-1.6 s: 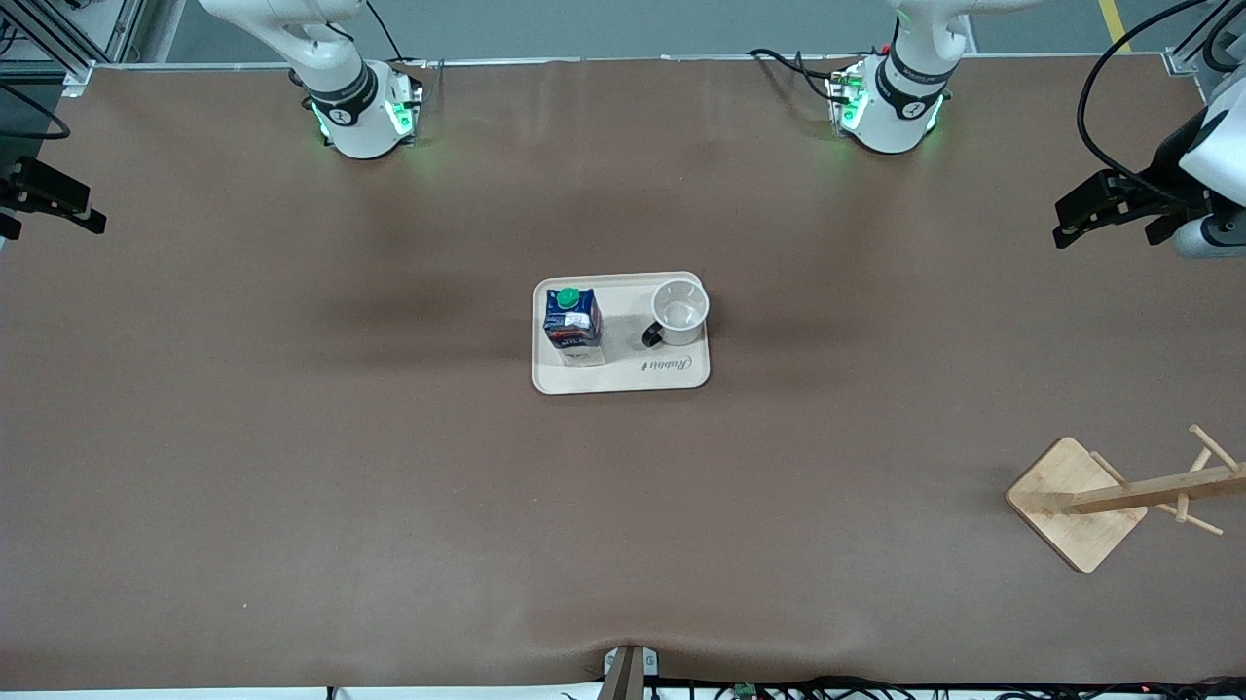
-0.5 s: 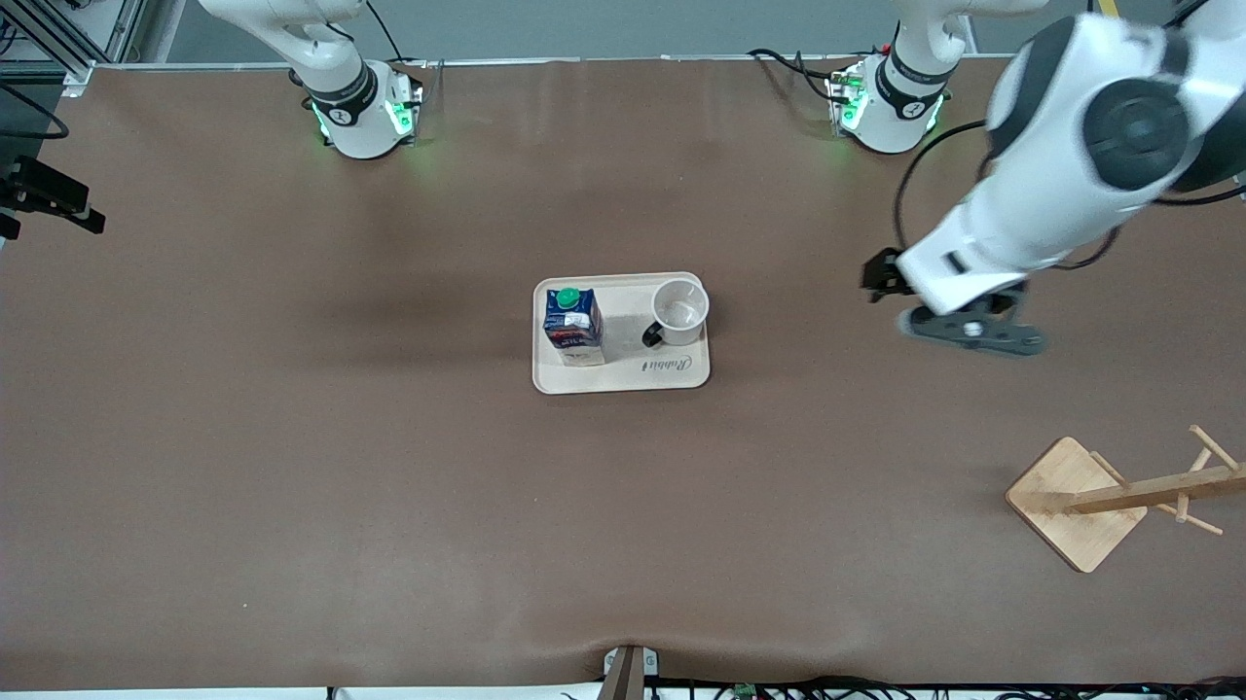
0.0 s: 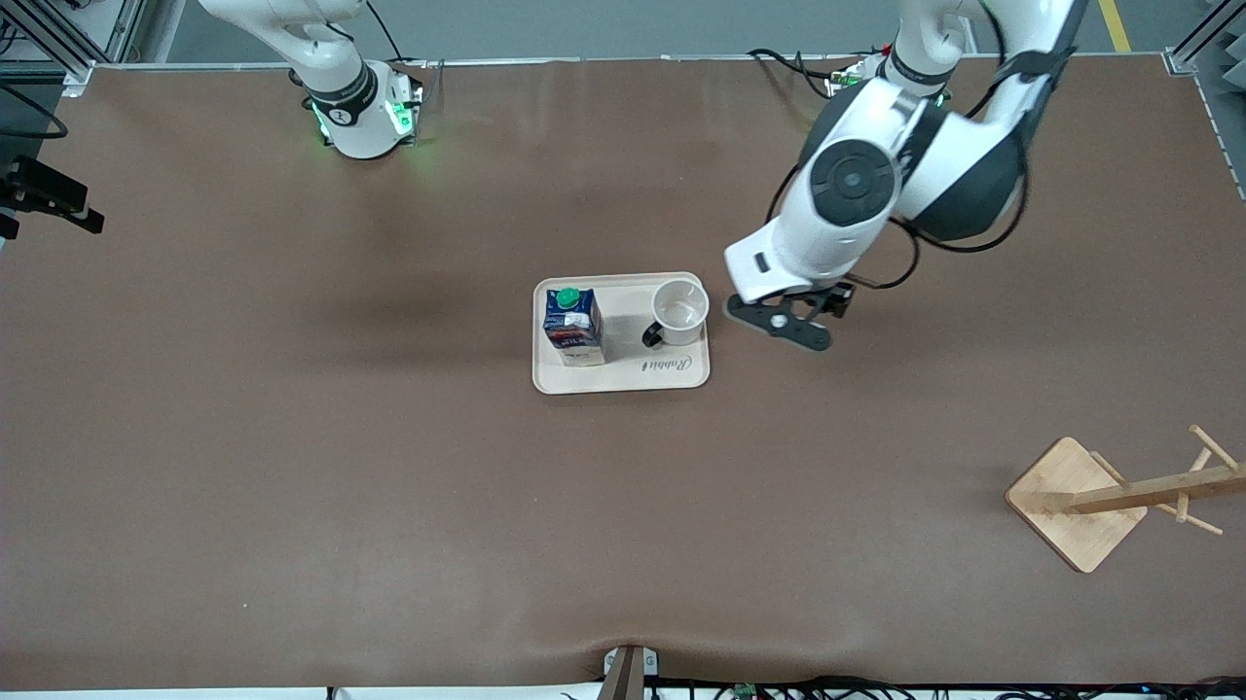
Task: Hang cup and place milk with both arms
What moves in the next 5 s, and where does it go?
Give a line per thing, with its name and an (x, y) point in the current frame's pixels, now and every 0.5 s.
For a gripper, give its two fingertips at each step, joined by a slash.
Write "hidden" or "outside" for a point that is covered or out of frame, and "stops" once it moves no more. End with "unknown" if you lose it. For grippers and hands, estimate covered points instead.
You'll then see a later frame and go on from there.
white smiley mug with black handle: (677, 313) hidden hidden hidden hidden hidden (849, 367) (932, 358) (1055, 344) (1148, 342) (1160, 369)
robot's left gripper: (755, 283)/(815, 307) (701, 305)/(747, 335) (691, 312)/(733, 342) (682, 318)/(713, 342) (684, 324)/(689, 328) (687, 340)/(689, 342) (830, 371)/(833, 372) (992, 362)/(997, 362) (1130, 352)/(1135, 353) (1200, 345)/(1205, 347) (1202, 386)/(1206, 388)
robot's right gripper: (19, 231)/(99, 226) (16, 235)/(96, 229) (21, 239)/(100, 233) (48, 260)/(123, 254) (54, 275)/(124, 273) (70, 280)/(136, 276) (116, 295)/(182, 287) (291, 302)/(359, 298) (446, 306)/(509, 305) (518, 312)/(577, 315) (541, 316)/(597, 318)

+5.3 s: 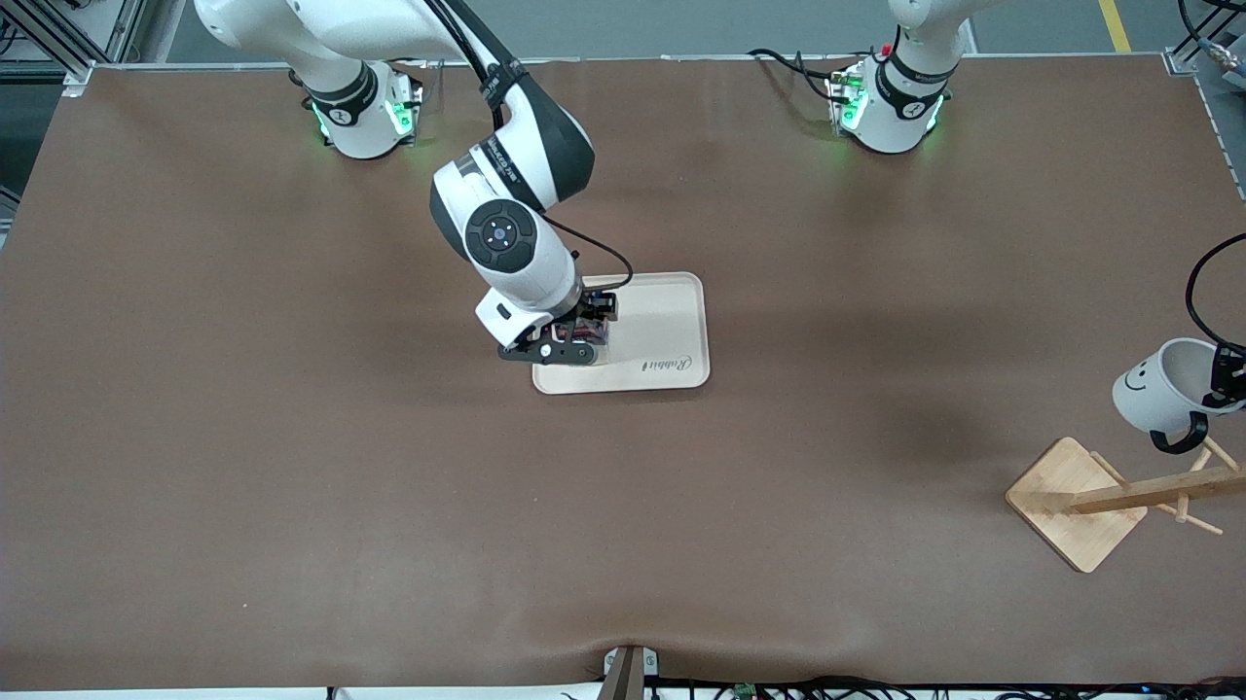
white smiley mug with black handle: (1168, 391) (1167, 438) (1166, 484) (1162, 470) (1168, 451) stops
blue milk carton with green cap: (572, 323) (482, 323) (392, 323) (283, 314) (232, 310) (230, 309) (236, 308) stops
robot's left gripper: (1210, 405)/(1215, 407) (1229, 405)/(1233, 407) (1208, 405)/outside (1156, 373)/(1233, 395) (1065, 311)/(1143, 314) (1077, 305)/(1159, 306) (1064, 273)/(1153, 276) (1068, 238)/(1158, 236) (1076, 228)/(1165, 225) stops
robot's right gripper: (556, 317)/(601, 318) (500, 313)/(544, 319) (341, 315)/(382, 324) (185, 305)/(225, 313) (155, 306)/(192, 311) (183, 306)/(217, 311) (179, 301)/(210, 307) (182, 296)/(221, 304) (175, 293)/(225, 302) (148, 264)/(204, 270) (60, 237)/(132, 239)

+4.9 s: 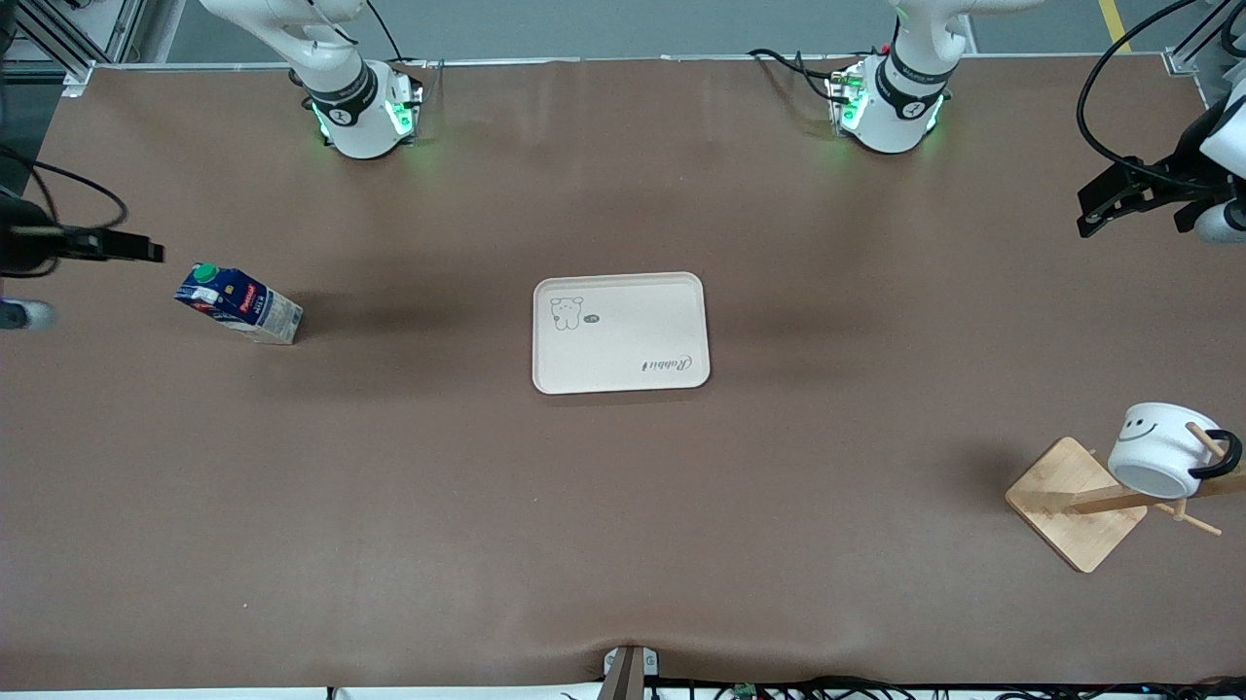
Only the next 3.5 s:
robot's right gripper: (99, 252)/(164, 255) (46, 210)/(134, 203) outside/(85, 149) outside/(58, 162) outside/(58, 171) stops

